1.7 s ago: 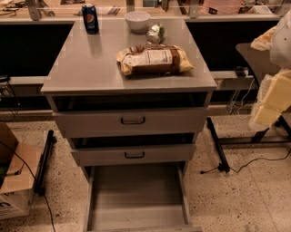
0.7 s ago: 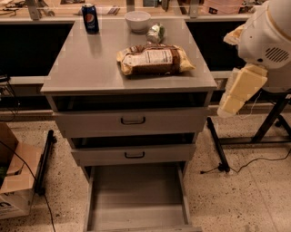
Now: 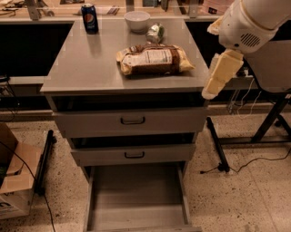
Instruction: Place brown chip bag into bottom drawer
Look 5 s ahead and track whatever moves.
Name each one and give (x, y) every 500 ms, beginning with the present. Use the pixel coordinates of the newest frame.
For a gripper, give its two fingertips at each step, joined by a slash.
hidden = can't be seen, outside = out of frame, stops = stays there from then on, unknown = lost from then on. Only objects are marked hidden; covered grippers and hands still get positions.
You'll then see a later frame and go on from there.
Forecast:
brown chip bag: (155, 60) (155, 60) (155, 60) (155, 60) (155, 60) (154, 60) (154, 60) (153, 59) (150, 57) (146, 63) (140, 83)
robot gripper: (208, 96)/(209, 30) (189, 90)/(195, 32) (171, 84)/(182, 34) (164, 79)/(172, 39) (156, 75)/(163, 43) (154, 74)/(159, 47) (152, 72)/(155, 54) (152, 68)/(153, 55) (151, 60)/(152, 49) (149, 66)/(149, 54) (144, 86)/(144, 73)

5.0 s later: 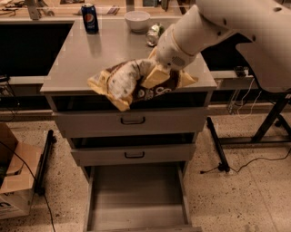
brown chip bag: (140, 83) (143, 123) (143, 140) (141, 146) (138, 156) (134, 166) (133, 171) (134, 175) (134, 181) (135, 188) (137, 194)
robot gripper: (144, 86)/(144, 73) (147, 125)/(146, 113) (147, 141)/(146, 129) (145, 148)/(144, 136) (142, 158)/(141, 147) (139, 168)/(138, 158) (138, 174)/(137, 164) (138, 179)/(137, 169) (137, 185)/(136, 175) (137, 191)/(136, 182) (140, 197)/(139, 189)

